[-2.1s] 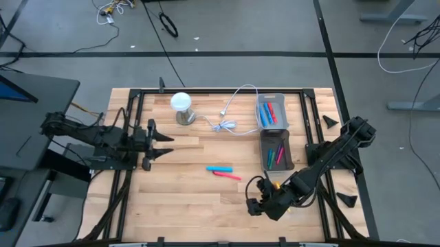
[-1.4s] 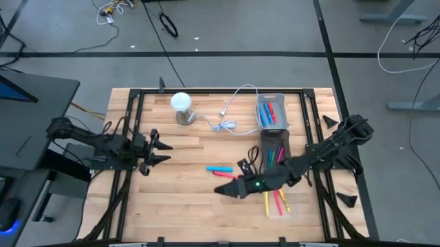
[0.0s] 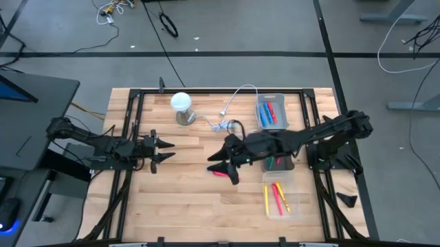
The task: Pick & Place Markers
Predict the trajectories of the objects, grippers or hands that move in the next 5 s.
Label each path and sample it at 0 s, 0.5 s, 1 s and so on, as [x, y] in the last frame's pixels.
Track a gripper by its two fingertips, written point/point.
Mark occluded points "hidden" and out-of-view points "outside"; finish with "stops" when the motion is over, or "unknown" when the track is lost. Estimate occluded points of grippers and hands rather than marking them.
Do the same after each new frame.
pink pen: [227, 176] [227, 176] [227, 176] [227, 176] [226, 178] [222, 184] [220, 187] stops
robot's right gripper: [207, 168]/[207, 160] [227, 155]/[227, 147] [231, 159]/[231, 150] [226, 169]/[226, 160] [228, 175]/[228, 168] [227, 172]/[227, 165] [227, 171]/[227, 169] [233, 167]/[233, 165] [240, 159]/[241, 157] [243, 153]/[244, 151] [257, 131]/[259, 130]

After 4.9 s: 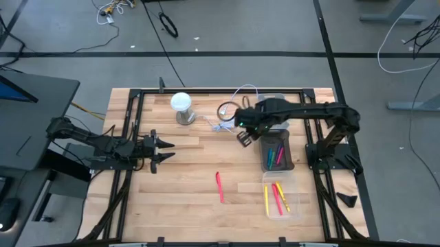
robot's right gripper: [253, 136]/[254, 134] [270, 120]/[271, 119] [276, 109]/[277, 109] [276, 111]/[277, 111] [278, 118]/[280, 117] [275, 120]/[281, 119] [273, 117]/[280, 116] [271, 109]/[277, 109] [268, 115]/[274, 115] [254, 139]/[260, 138] [253, 168]/[259, 167]

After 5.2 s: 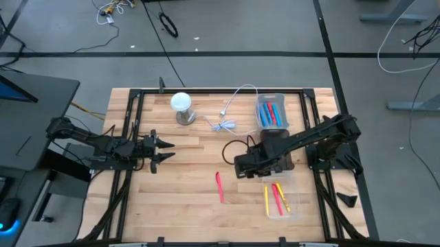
pink pen: [220, 187] [220, 187] [220, 187] [220, 187] [220, 187] [221, 187] [224, 183] [226, 180] [233, 184] [253, 187] [265, 190]
robot's right gripper: [251, 175]/[258, 174] [230, 181]/[236, 180] [217, 186]/[224, 185] [218, 191]/[224, 190] [218, 196]/[224, 195] [221, 195]/[224, 195] [224, 193]/[225, 193] [228, 190]/[228, 190] [231, 191]/[231, 191] [254, 196]/[254, 195] [277, 196]/[277, 196]

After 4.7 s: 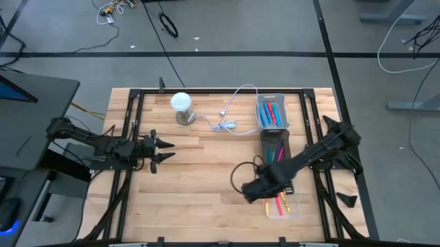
pink pen: [263, 188] [267, 191] [271, 193] stops
robot's right gripper: [264, 195]/[264, 195] [277, 198]/[278, 198] [273, 201]/[273, 201] [271, 202]/[271, 202] [271, 199]/[277, 199] [267, 191]/[272, 188] [248, 168]/[248, 160] [245, 154]/[244, 145] [268, 120]/[270, 112] [274, 116]/[277, 111] [275, 122]/[277, 117]

